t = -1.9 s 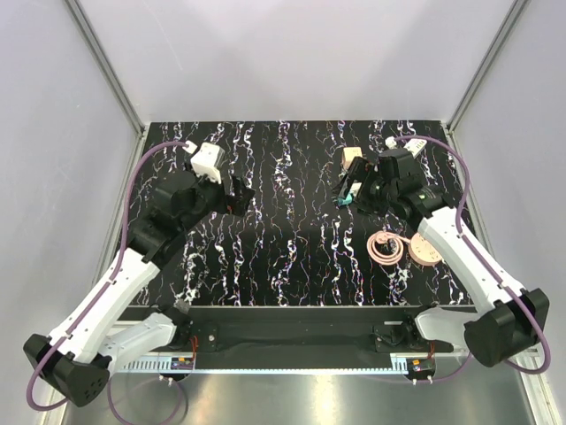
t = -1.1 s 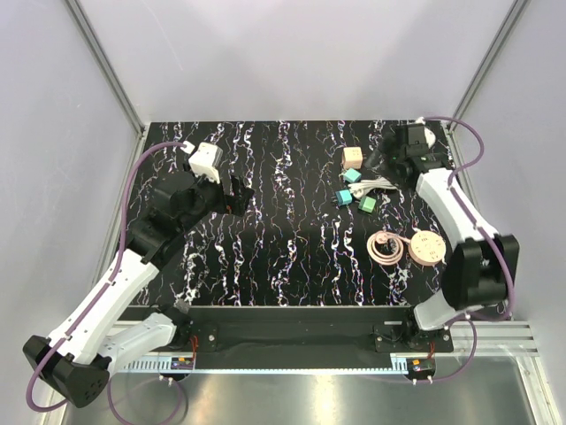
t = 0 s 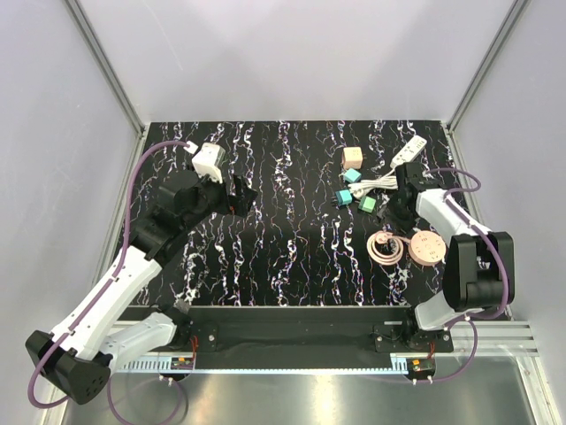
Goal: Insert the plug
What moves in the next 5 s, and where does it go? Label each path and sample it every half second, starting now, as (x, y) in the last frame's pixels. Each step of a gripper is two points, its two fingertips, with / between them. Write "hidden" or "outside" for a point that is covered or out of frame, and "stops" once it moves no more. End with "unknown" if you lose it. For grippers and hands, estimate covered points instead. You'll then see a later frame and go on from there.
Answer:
round pink power socket: (426, 248) (383, 253) (344, 262) (323, 270) stops
green plug adapter: (367, 205) (367, 205) (367, 205) (367, 205) (367, 205) (367, 205) (367, 205) (356, 218) (336, 228) (317, 214) (311, 212)
robot's left gripper: (226, 184)/(256, 192) (222, 183)/(253, 190) (209, 181)/(242, 185) (209, 183)/(241, 186) (209, 183)/(242, 186) (210, 183)/(242, 187) (211, 183)/(243, 187) (211, 184)/(243, 187) (229, 189)/(258, 193) (272, 192)/(287, 188) (293, 199)/(305, 194)
robot's right gripper: (382, 223)/(394, 233) (338, 244)/(348, 249) (258, 256)/(271, 258) (320, 204)/(340, 211) (363, 200)/(382, 203) (363, 200)/(382, 204) (362, 201)/(377, 204) (360, 206)/(373, 209) (330, 225)/(343, 226) (316, 216)/(328, 214) (309, 214)/(321, 210)

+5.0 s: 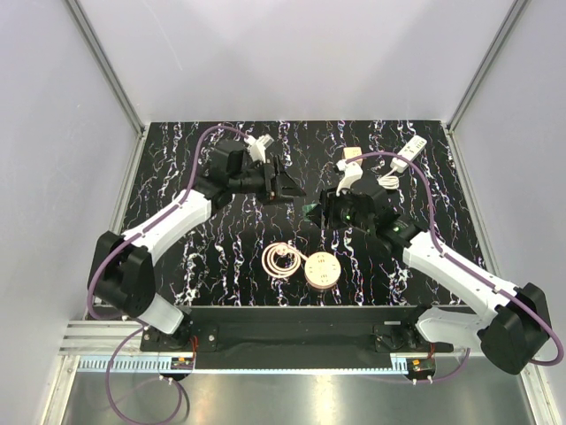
green plug adapter: (310, 212) (310, 216) (308, 225) (305, 229) (303, 231) (309, 234) (319, 242) (322, 251) (317, 259) (315, 264) (314, 265)
robot's left gripper: (293, 199)/(305, 194) (304, 209)/(312, 207) (310, 216)/(312, 215) (304, 220)/(304, 222) (304, 222)/(302, 224) (305, 221)/(299, 228) (264, 191)/(285, 195) (220, 188)/(248, 183) (227, 194)/(250, 186) stops
robot's right gripper: (309, 214)/(321, 210) (306, 215)/(318, 211) (300, 220)/(322, 213) (305, 232)/(319, 223) (301, 236)/(307, 230) (308, 233)/(311, 231) (323, 241)/(329, 241) (324, 251)/(331, 251) (315, 261)/(321, 261) stops

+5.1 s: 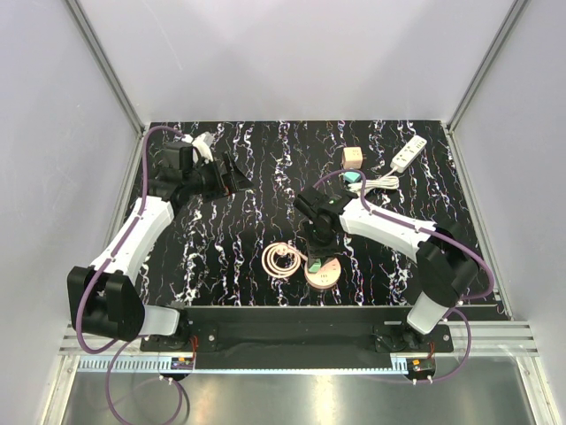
robot's right gripper: (313, 265)/(320, 264) (315, 264)/(322, 264) (312, 267)/(319, 266) (312, 270)/(318, 269) (311, 271)/(318, 269) (297, 264)/(317, 259) (338, 204)/(358, 205) (340, 171)/(357, 183) (338, 182)/(351, 196) (339, 192)/(351, 204) (342, 197)/(351, 205)

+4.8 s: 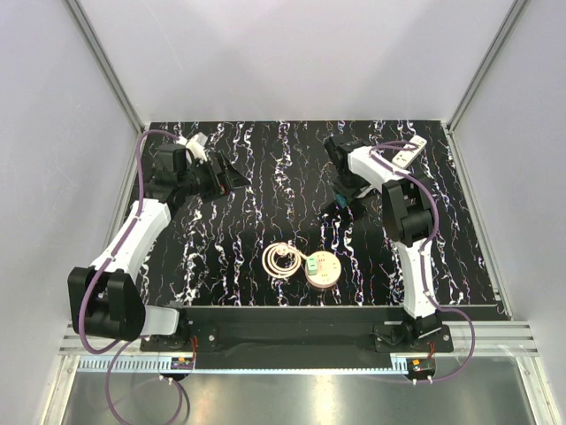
turquoise blue plug adapter: (341, 199) (336, 199) (315, 199) (305, 199) (303, 199) (305, 200) (304, 204) (304, 209) (304, 213) (322, 216) (338, 242)
robot's left gripper: (230, 191)/(249, 182) (249, 191)/(266, 187) (266, 186)/(282, 186) (281, 197)/(297, 196) (289, 200)/(302, 199) (296, 198)/(302, 198) (293, 203)/(296, 203) (301, 210)/(301, 211) (301, 214)/(299, 216) (273, 200)/(288, 205) (231, 192)/(259, 196)
robot's right gripper: (342, 196)/(350, 204) (333, 195)/(342, 204) (305, 193)/(313, 204) (297, 191)/(304, 203) (293, 189)/(300, 202) (293, 189)/(301, 202) (305, 194)/(320, 203) (305, 210)/(311, 207) (303, 216)/(304, 214) (319, 212)/(324, 212) (343, 241)/(351, 242)

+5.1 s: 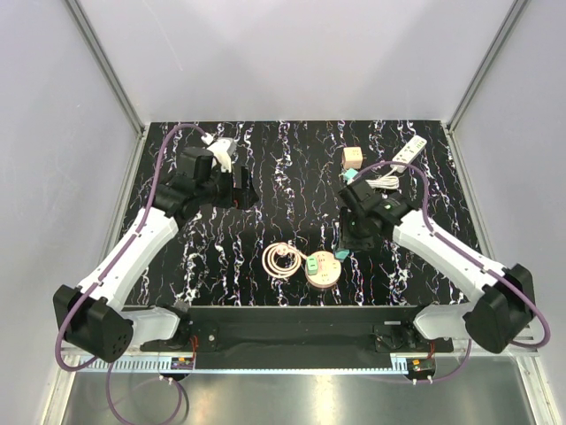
turquoise blue plug adapter: (341, 252) (339, 260) (337, 261) (336, 261) (334, 261) (332, 263) hidden hidden hidden hidden hidden
robot's left gripper: (229, 194)/(257, 198) (228, 195)/(256, 198) (228, 195)/(256, 199) (227, 195)/(256, 199) (226, 194)/(254, 198) (224, 194)/(252, 197) (224, 194)/(253, 197) (226, 196)/(254, 198) (231, 197)/(258, 199) (225, 196)/(253, 197) (218, 192)/(247, 192)
robot's right gripper: (339, 248)/(348, 249) (337, 259)/(345, 260) (335, 259)/(343, 259) (334, 258)/(342, 258) (329, 256)/(337, 255) (329, 256)/(337, 256) (330, 257)/(338, 258) (329, 261)/(337, 263) (329, 266)/(337, 268) (325, 266)/(334, 267) (316, 258)/(340, 260)

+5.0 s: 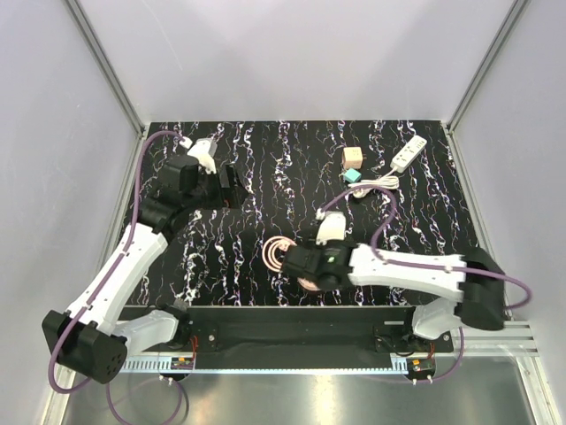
light teal plug adapter: (352, 176) (352, 176) (352, 176) (352, 176) (352, 176) (352, 176) (351, 176) (350, 175) (305, 177) (277, 201) (274, 205)
robot's left gripper: (218, 193)/(247, 192) (224, 194)/(252, 195) (226, 195)/(254, 197) (228, 196)/(255, 198) (229, 196)/(256, 198) (229, 197)/(256, 199) (230, 198)/(257, 200) (231, 199)/(258, 201) (245, 201)/(264, 197) (263, 197)/(272, 192) (275, 201)/(278, 199)
robot's right gripper: (313, 261)/(338, 263) (390, 190)/(407, 201) (375, 165)/(388, 172) (362, 150)/(380, 154) (362, 160)/(378, 163) (349, 174)/(366, 170) (346, 178)/(360, 173) (347, 180)/(357, 176) (308, 180)/(318, 172) (280, 206)/(289, 195) (276, 210)/(285, 199)

